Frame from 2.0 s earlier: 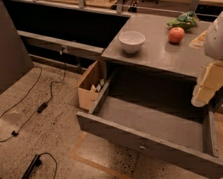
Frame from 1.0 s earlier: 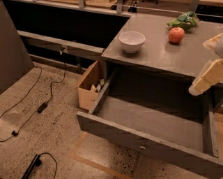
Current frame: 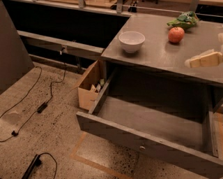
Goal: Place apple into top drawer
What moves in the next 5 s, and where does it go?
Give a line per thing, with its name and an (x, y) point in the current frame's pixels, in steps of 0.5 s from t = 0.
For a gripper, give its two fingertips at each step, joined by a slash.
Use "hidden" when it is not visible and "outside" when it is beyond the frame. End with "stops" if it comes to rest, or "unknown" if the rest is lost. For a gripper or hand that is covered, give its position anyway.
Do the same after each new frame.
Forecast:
robot gripper: (186, 64)/(220, 36) (183, 62)/(220, 39) (180, 59)/(220, 42) (180, 60)/(221, 43) (177, 56)/(217, 41) (173, 51)/(211, 40) (168, 47)/(205, 38) (166, 44)/(201, 37) (164, 42)/(198, 35) (163, 40)/(197, 34) (164, 38)/(190, 33)

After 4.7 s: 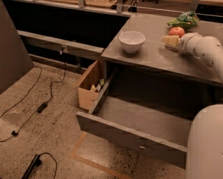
red apple: (176, 35) (176, 35) (176, 34) (180, 36) (190, 40) (190, 46) (190, 52) (193, 60) (196, 66) (197, 70) (194, 77)
robot gripper: (163, 39)/(196, 34) (165, 37)/(188, 33) (167, 37)/(185, 33) (171, 38)/(188, 34) (180, 42)/(198, 38) (180, 49)/(197, 44) (181, 56)/(197, 50) (184, 63)/(199, 57) (187, 71)/(201, 63) (188, 74)/(202, 66) (185, 81)/(199, 73)

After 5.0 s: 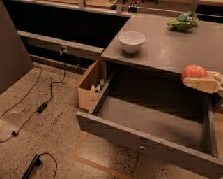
red apple: (194, 77) (182, 90) (167, 97) (151, 101) (140, 101) (132, 101) (128, 103) (126, 105) (126, 106) (123, 105) (116, 102)
robot gripper: (185, 81)/(199, 73) (174, 96)/(187, 85) (159, 105)/(170, 91) (143, 109)/(153, 94) (133, 109)/(143, 94) (126, 109)/(135, 95) (122, 111)/(131, 96) (120, 113)/(129, 99) (119, 113)/(129, 99) (119, 114)/(130, 98) (120, 117)/(133, 94)

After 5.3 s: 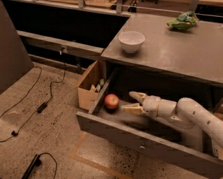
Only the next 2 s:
robot gripper: (122, 108)/(130, 93) (137, 94)/(139, 89) (155, 81)/(156, 78) (172, 67)/(173, 64) (185, 52)/(187, 49)

